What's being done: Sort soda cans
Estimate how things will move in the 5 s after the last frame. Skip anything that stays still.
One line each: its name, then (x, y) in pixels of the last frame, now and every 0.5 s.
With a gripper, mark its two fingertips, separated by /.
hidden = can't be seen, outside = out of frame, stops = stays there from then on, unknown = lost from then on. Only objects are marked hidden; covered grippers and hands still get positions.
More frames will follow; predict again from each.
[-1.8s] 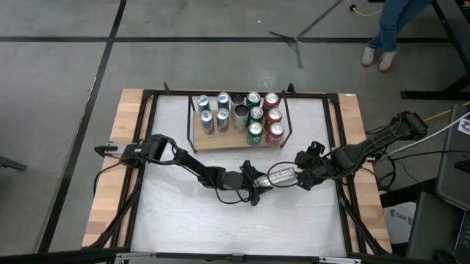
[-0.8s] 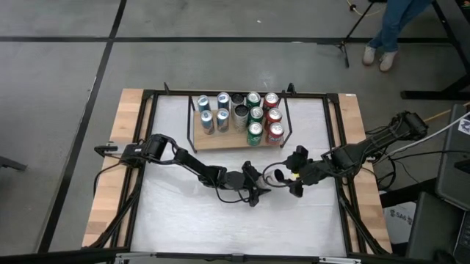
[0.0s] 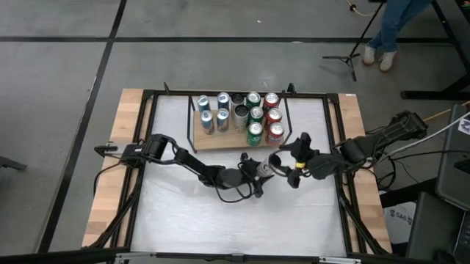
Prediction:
white can with black top: (267, 166) (261, 155) (259, 149) (261, 149) (261, 149) (261, 150) (260, 152) (264, 155) (271, 155) (277, 161) (272, 164)
robot's left gripper: (268, 165)/(273, 175) (264, 149)/(272, 158) (261, 141)/(269, 150) (261, 141)/(270, 150) (262, 141)/(270, 150) (263, 143)/(271, 152) (263, 142)/(272, 153) (263, 148)/(272, 160) (264, 150)/(272, 162) (263, 157)/(271, 169) (256, 157)/(264, 170)
robot's right gripper: (273, 166)/(279, 150) (271, 150)/(279, 134) (264, 153)/(271, 137) (260, 153)/(268, 138) (257, 155)/(265, 139) (254, 156)/(261, 141) (255, 157)/(260, 145) (259, 159)/(264, 147) (267, 159)/(271, 146) (274, 167)/(276, 154) (272, 170)/(274, 157)

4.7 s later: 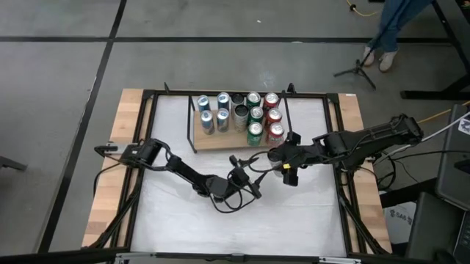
white can with black top: (277, 163) (270, 165) (262, 168) (260, 168) (259, 169) (258, 169) (258, 169) (257, 168) (254, 158) (245, 142) (238, 133)
robot's left gripper: (260, 158)/(268, 170) (252, 161)/(257, 175) (253, 158)/(255, 172) (257, 159)/(258, 173) (258, 158)/(260, 173) (258, 157)/(260, 171) (258, 157)/(260, 169) (258, 157)/(260, 169) (255, 147)/(258, 159) (244, 132)/(248, 143) (237, 123)/(242, 133)
robot's right gripper: (274, 167)/(275, 154) (271, 170)/(273, 157) (260, 174)/(261, 161) (257, 173)/(258, 160) (254, 173)/(256, 160) (253, 172)/(255, 159) (253, 174)/(255, 159) (255, 174)/(258, 156) (266, 168)/(269, 149) (270, 164)/(273, 146) (269, 164)/(273, 146)

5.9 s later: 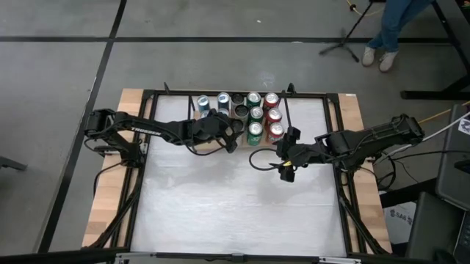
robot's left gripper: (235, 120)/(243, 131) (235, 118)/(243, 131) (234, 113)/(243, 125) (220, 113)/(225, 127) (184, 108)/(186, 115) (173, 117)/(175, 123) (181, 128)/(182, 133) (185, 130)/(186, 136) (186, 131)/(187, 136) stops
robot's right gripper: (269, 163)/(273, 144) (269, 163)/(273, 144) (269, 163)/(273, 145) (271, 159)/(274, 143) (293, 141)/(294, 134) (304, 137)/(305, 131) (305, 146)/(305, 140) (298, 151)/(299, 145) (296, 152)/(297, 147) (294, 141)/(295, 136) (290, 143)/(291, 139)

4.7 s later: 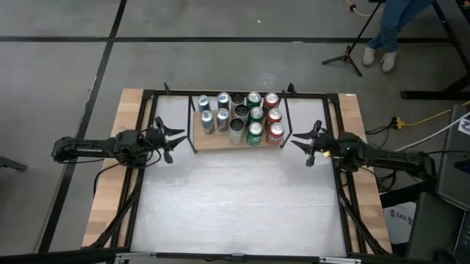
robot's left gripper: (186, 131)/(187, 137) (187, 135)/(188, 141) (188, 138)/(189, 144) stops

